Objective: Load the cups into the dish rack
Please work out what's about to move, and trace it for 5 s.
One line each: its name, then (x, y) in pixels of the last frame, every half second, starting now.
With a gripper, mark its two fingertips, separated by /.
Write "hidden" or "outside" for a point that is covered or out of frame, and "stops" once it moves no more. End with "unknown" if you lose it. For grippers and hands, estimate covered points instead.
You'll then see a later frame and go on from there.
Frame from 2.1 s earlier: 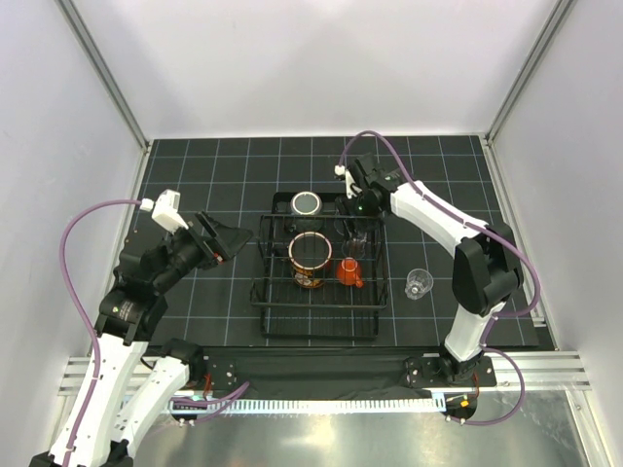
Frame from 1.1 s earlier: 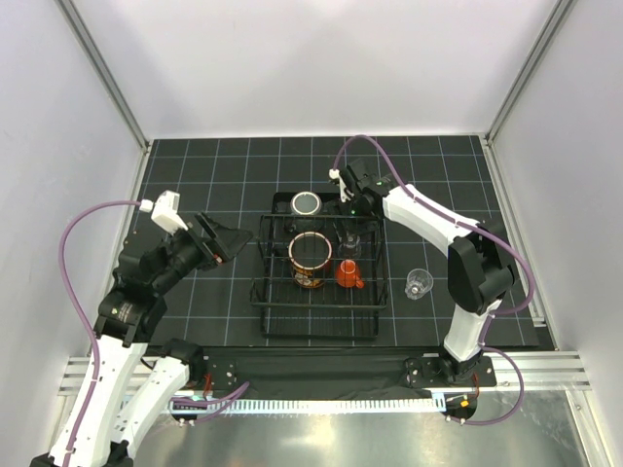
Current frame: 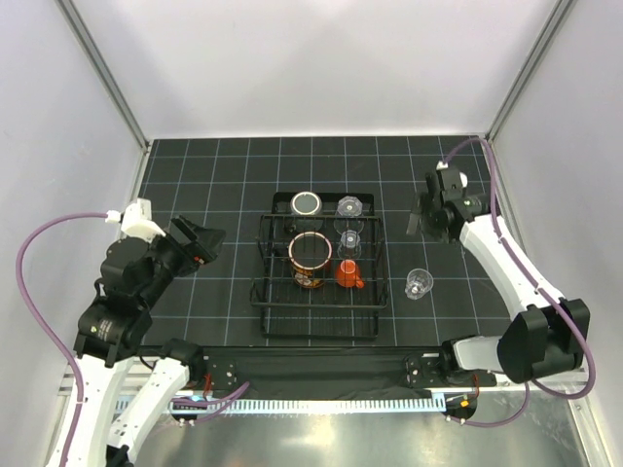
clear faceted glass: (419, 284) (419, 284) (419, 284) (419, 284) (418, 278) (408, 254) (360, 177) (331, 173) stops
robot's left gripper: (198, 244)/(223, 232) (195, 245)/(221, 233) (196, 242)/(223, 233) (199, 239)/(226, 231) (203, 238)/(228, 230) (233, 211)/(249, 207) (274, 168)/(274, 162) (300, 171)/(293, 167) (315, 175)/(308, 169) (324, 176)/(319, 170) (326, 175)/(323, 171)
robot's right gripper: (413, 235)/(441, 241) (424, 254)/(446, 261) (431, 270)/(441, 273) (429, 283)/(442, 289) (421, 288)/(425, 290) (428, 247)/(428, 248) (375, 164)/(375, 164) (342, 174)/(342, 174) stops

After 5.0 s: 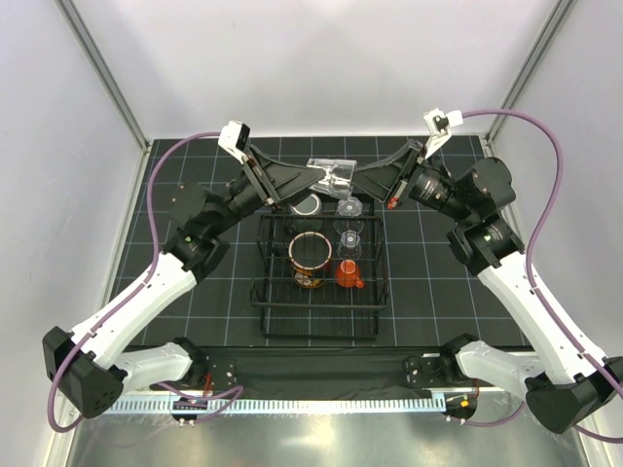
clear faceted glass: (331, 178) (310, 180) (280, 181) (260, 195) (273, 200) (301, 202) (317, 212) (318, 220) (316, 230) (320, 230) (323, 228)
robot's left gripper: (326, 175)/(323, 171) (305, 159)/(313, 159) (261, 163)/(278, 163) (250, 191)/(265, 189) (264, 196)/(278, 193) (295, 198)/(306, 197) (311, 206)/(322, 206) (314, 217)/(325, 216) (309, 228)/(321, 228) (315, 221)/(326, 225) (323, 214)/(330, 222)
robot's right gripper: (344, 177)/(344, 177) (355, 183)/(378, 177) (388, 200)/(419, 196) (365, 201)/(394, 199) (364, 184)/(394, 183) (371, 189)/(401, 188) (372, 194)/(402, 193) (374, 196)/(404, 195) (374, 198)/(403, 197) (374, 200)/(403, 200) (383, 197)/(412, 197)

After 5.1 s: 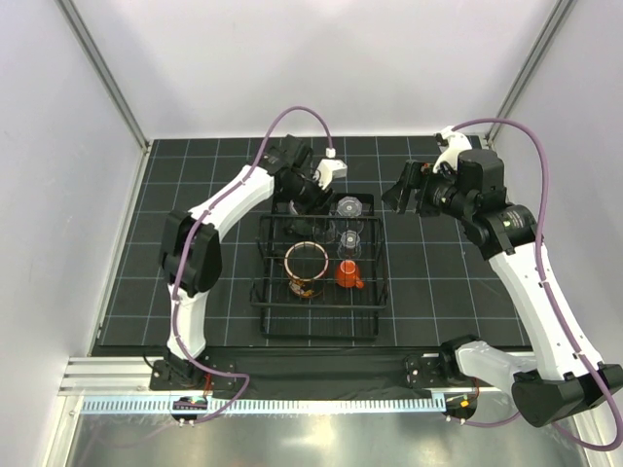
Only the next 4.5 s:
robot's left gripper: (322, 219)/(329, 227) (321, 228)/(328, 237) (319, 225)/(327, 233) (321, 226)/(329, 235) (319, 228)/(330, 240) (319, 225)/(332, 240) (322, 216)/(334, 227) (317, 180)/(327, 189) (260, 185)/(282, 184) (230, 228)/(254, 219)
robot's right gripper: (383, 197)/(412, 197) (382, 198)/(411, 198) (382, 199)/(410, 199) (382, 199)/(410, 199) (383, 199)/(411, 199) (383, 199)/(411, 199) (383, 199)/(412, 199) (384, 199)/(412, 199) (391, 213)/(422, 214) (405, 245)/(438, 250)

